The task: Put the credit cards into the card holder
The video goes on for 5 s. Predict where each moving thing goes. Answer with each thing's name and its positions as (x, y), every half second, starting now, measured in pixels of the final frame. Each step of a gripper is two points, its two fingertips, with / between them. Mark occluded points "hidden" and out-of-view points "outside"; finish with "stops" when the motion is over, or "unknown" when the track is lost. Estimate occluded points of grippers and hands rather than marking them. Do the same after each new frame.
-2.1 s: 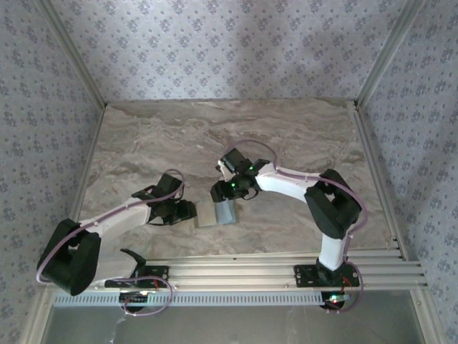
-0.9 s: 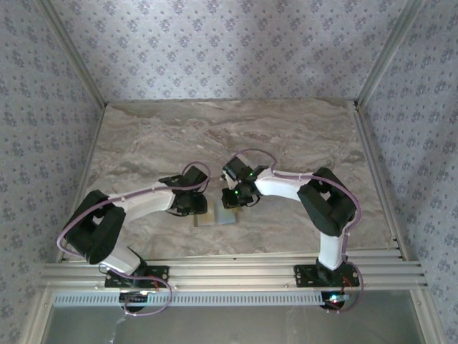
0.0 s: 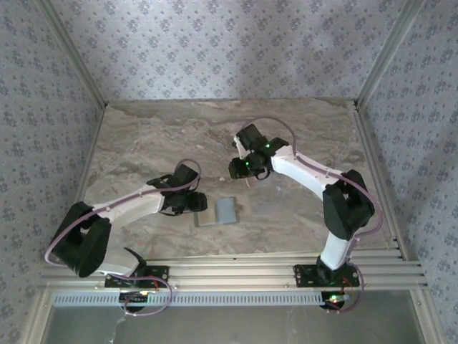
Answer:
robot's left gripper: (188, 208)/(202, 205) (187, 204)/(201, 201) (188, 204)/(203, 200) (188, 204)/(202, 200) (187, 205)/(201, 201) (187, 205)/(200, 201) (187, 205)/(201, 201) (187, 206)/(201, 202) (188, 202)/(202, 198) (216, 181)/(216, 181) (246, 171)/(246, 171)
robot's right gripper: (233, 174)/(241, 173) (240, 176)/(248, 174) (241, 176)/(249, 175) (241, 175)/(249, 174) (239, 177)/(246, 177) (238, 177)/(244, 177) (238, 176)/(243, 176) (242, 174)/(245, 174) (248, 175)/(249, 175) (250, 174)/(251, 174) (257, 174)/(257, 174)

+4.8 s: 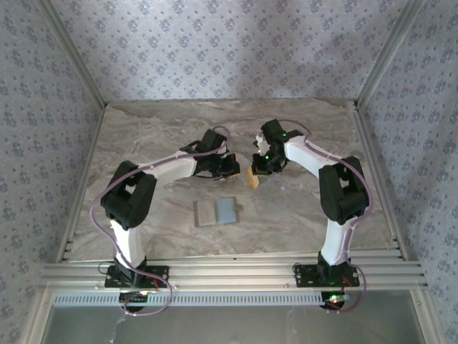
orange credit card: (253, 177) (258, 178) (259, 177) (260, 175) (262, 174) (267, 171) (273, 167) (268, 163) (233, 183) (228, 197) (225, 207)
robot's left gripper: (239, 172)/(239, 172) (251, 172)/(251, 172) (255, 178)/(255, 178) (257, 178)/(257, 178) (257, 178)/(257, 178) (256, 178)/(256, 178) (253, 175)/(257, 174) (229, 172)/(238, 170) (190, 206)/(201, 205) (193, 209)/(202, 208) (196, 209)/(204, 208)
robot's right gripper: (254, 174)/(255, 174) (259, 174)/(260, 174) (260, 173)/(261, 174) (258, 173)/(261, 173) (262, 172)/(263, 172) (270, 166)/(270, 166) (276, 164)/(277, 164) (272, 161)/(273, 161) (239, 181)/(239, 181) (231, 195)/(231, 195) (229, 203)/(230, 203)

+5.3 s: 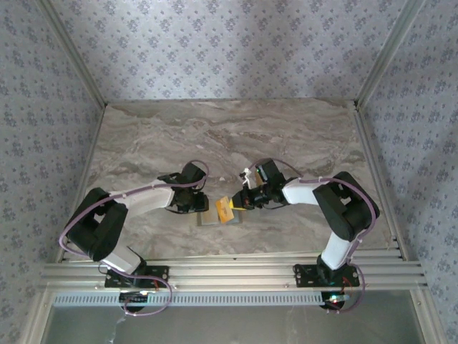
orange credit card: (225, 209) (223, 208) (222, 208) (217, 207) (216, 207) (216, 208) (215, 210) (214, 212) stops
robot's left gripper: (197, 209)/(204, 208) (197, 209)/(205, 208) (197, 209)/(205, 208) (197, 209)/(205, 208) (196, 210)/(206, 209) (199, 208)/(202, 207) (199, 212)/(200, 212) (200, 211)/(202, 211) (200, 211)/(202, 211) (198, 211)/(201, 210) (196, 216)/(196, 216)
robot's right gripper: (230, 206)/(230, 206) (230, 208)/(230, 208) (228, 204)/(228, 204) (224, 204)/(224, 205) (222, 205)/(222, 205) (222, 206)/(223, 206) (222, 208)/(222, 208) (221, 208)/(221, 208) stops

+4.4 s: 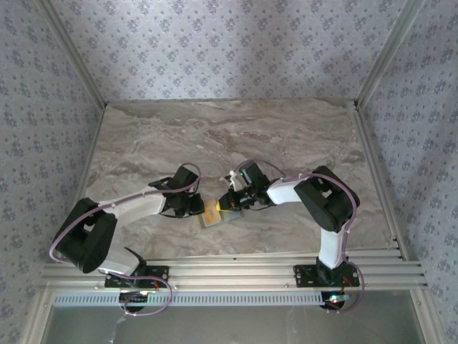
robot's right gripper: (217, 208)/(218, 208) (218, 209)/(219, 209) (218, 209)/(218, 209) (217, 209)/(217, 209) (216, 209)/(220, 209) (216, 207)/(225, 207) (227, 196)/(241, 193) (229, 204)/(245, 198) (239, 201)/(246, 199) (237, 195)/(238, 195) (205, 203)/(205, 203)

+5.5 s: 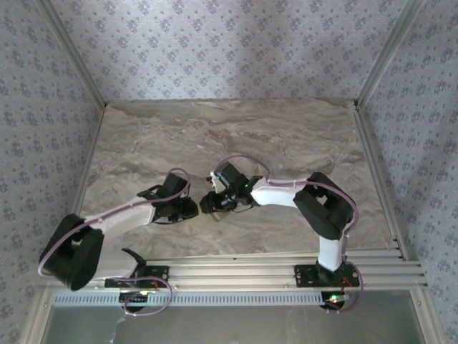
olive card holder wallet: (217, 206) (218, 204) (218, 205) (218, 206) (219, 206) (218, 207) (217, 207) (230, 202) (250, 193) hidden (233, 209)
robot's left gripper: (191, 214)/(195, 213) (180, 214)/(187, 212) (194, 196)/(200, 194) (211, 197)/(212, 197) (211, 200)/(211, 200) (212, 200)/(212, 200) (212, 199)/(212, 199) (188, 206)/(197, 203) (177, 211)/(188, 208) (171, 210)/(183, 205) (177, 214)/(191, 210)
robot's right gripper: (202, 210)/(209, 210) (209, 202)/(219, 200) (227, 201)/(237, 199) (224, 208)/(236, 203) (224, 207)/(237, 204) (220, 208)/(230, 207) (222, 209)/(222, 209) (235, 197)/(235, 197) (254, 190)/(255, 189) (227, 211)/(235, 204) (238, 193)/(250, 189)

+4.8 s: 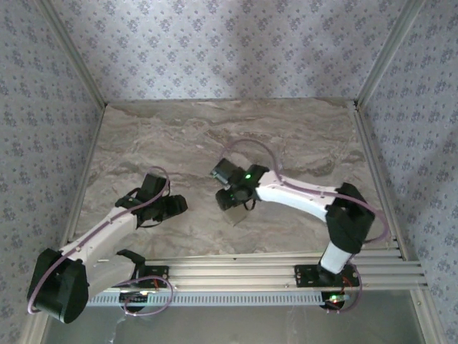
olive card holder wallet: (233, 209) (233, 209) (225, 213) (223, 214) stops
robot's left gripper: (171, 211)/(183, 206) (195, 207)/(209, 205) (203, 205)/(217, 204) (198, 206)/(212, 206) (199, 211)/(213, 212) (200, 211)/(214, 211) (201, 211)/(214, 212) (203, 211)/(215, 211) (206, 204)/(211, 204) (213, 206)/(214, 206) (213, 206)/(214, 206)
robot's right gripper: (224, 202)/(237, 196) (242, 202)/(250, 199) (232, 211)/(238, 209) (230, 206)/(242, 203) (232, 205)/(238, 203) (233, 205)/(237, 204) (232, 205)/(233, 205) (229, 205)/(230, 205) (229, 206)/(230, 205) (229, 205)/(230, 205) (225, 207)/(226, 207)

